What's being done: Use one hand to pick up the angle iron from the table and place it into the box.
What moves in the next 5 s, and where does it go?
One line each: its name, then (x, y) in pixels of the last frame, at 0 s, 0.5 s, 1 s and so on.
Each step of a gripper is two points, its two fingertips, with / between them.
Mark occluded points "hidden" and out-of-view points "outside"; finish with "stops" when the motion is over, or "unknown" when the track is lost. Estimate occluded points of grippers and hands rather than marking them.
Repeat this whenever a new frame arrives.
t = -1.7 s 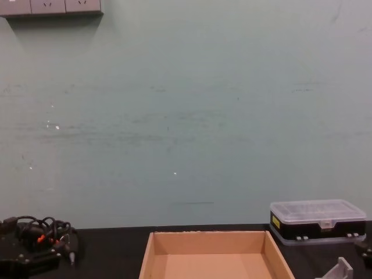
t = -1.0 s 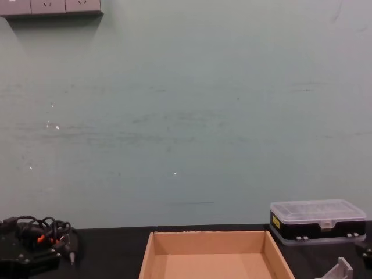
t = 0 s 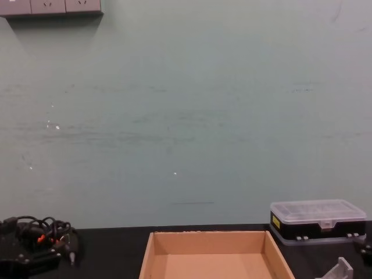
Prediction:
robot's right gripper: (357, 243)/outside (350, 241)/outside (345, 275)/outside outside outside outside outside outside outside outside outside

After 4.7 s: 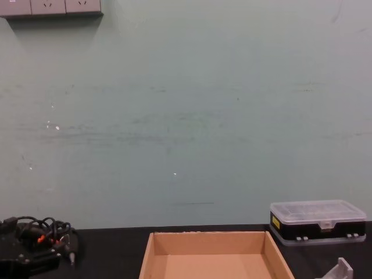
silver angle bracket: hidden hidden hidden (281, 228) (251, 232) (235, 243) (233, 248) (226, 265) (220, 276) stops
robot's right gripper: outside outside (319, 249)/(323, 245) (280, 217)/(284, 214) (246, 219)/(249, 216) (230, 238)/(233, 235) (229, 241)/(232, 238) (226, 242)/(233, 236) (218, 249)/(239, 230) (221, 244)/(249, 218) (244, 269)/(266, 235)

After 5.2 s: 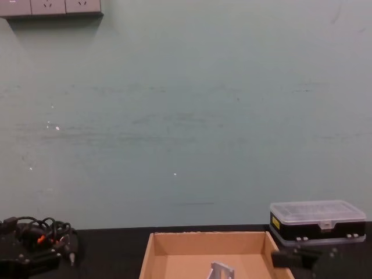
robot's right gripper: outside/(273, 256) outside outside outside outside outside outside outside (264, 254)/(266, 251) (258, 229)/(260, 227) (254, 250)/(256, 248)

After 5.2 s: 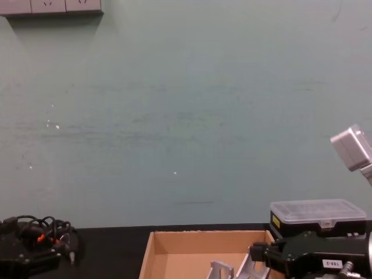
silver angle bracket: (253, 270) (252, 275) stops
robot's right gripper: (253, 252)/(255, 250) (253, 251)/(255, 249) (245, 256)/(257, 243) (241, 260)/(264, 237) (261, 230)/(292, 211) (291, 241)/(328, 226) (321, 248)/(361, 236) (322, 257)/(363, 250) (319, 266)/(359, 260) (319, 266)/(359, 260) (325, 264)/(352, 260)

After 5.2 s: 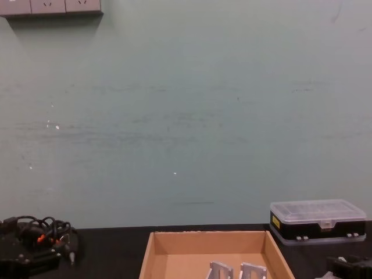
silver angle bracket: (337, 275) (334, 274) (330, 274) (315, 261) (281, 229) (240, 220) (219, 227) (217, 229) (216, 234) (214, 252) (214, 252)
robot's right gripper: (329, 264)/(349, 261) (340, 263)/(343, 263) (340, 263)/(343, 263) (333, 250)/(337, 249) (303, 207)/(306, 206) (246, 201)/(249, 200) (224, 209)/(227, 208) (223, 213)/(226, 212) (222, 213)/(227, 211) (213, 215)/(232, 208) (207, 217)/(240, 203)

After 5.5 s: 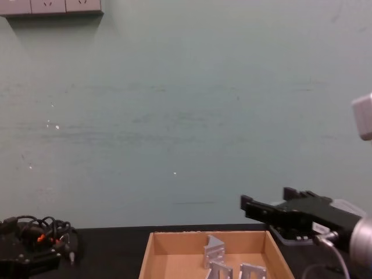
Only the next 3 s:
robot's right gripper: (242, 203)/(283, 193) (280, 235)/(325, 228) (284, 241)/(330, 234) stops

